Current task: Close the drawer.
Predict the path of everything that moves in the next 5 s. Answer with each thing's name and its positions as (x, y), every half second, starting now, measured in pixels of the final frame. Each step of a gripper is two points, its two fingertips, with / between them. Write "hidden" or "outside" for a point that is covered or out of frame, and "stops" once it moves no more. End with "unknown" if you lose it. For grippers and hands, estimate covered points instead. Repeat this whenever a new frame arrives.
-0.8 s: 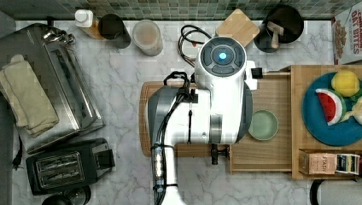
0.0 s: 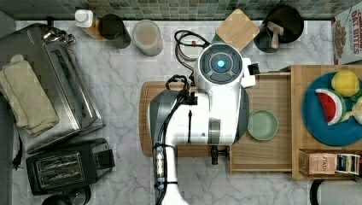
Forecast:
wooden drawer with black handle: (258, 122) (258, 122) (258, 122) (258, 122) (258, 122) (259, 122) (263, 122) (280, 122) (305, 122) (316, 122) (316, 122)
small green bowl: (262, 125) (262, 125) (262, 125) (262, 125) (262, 125) (263, 125) (267, 125) (284, 125) hidden hidden hidden
robot gripper: (222, 89)/(223, 96) (207, 95)/(208, 101) (188, 100)/(190, 105) (185, 106)/(186, 110) (195, 112)/(196, 116) (212, 113)/(213, 117) (227, 112)/(228, 117) (245, 112)/(246, 116) (271, 112)/(273, 117) (286, 112)/(287, 117) (287, 112)/(288, 117)

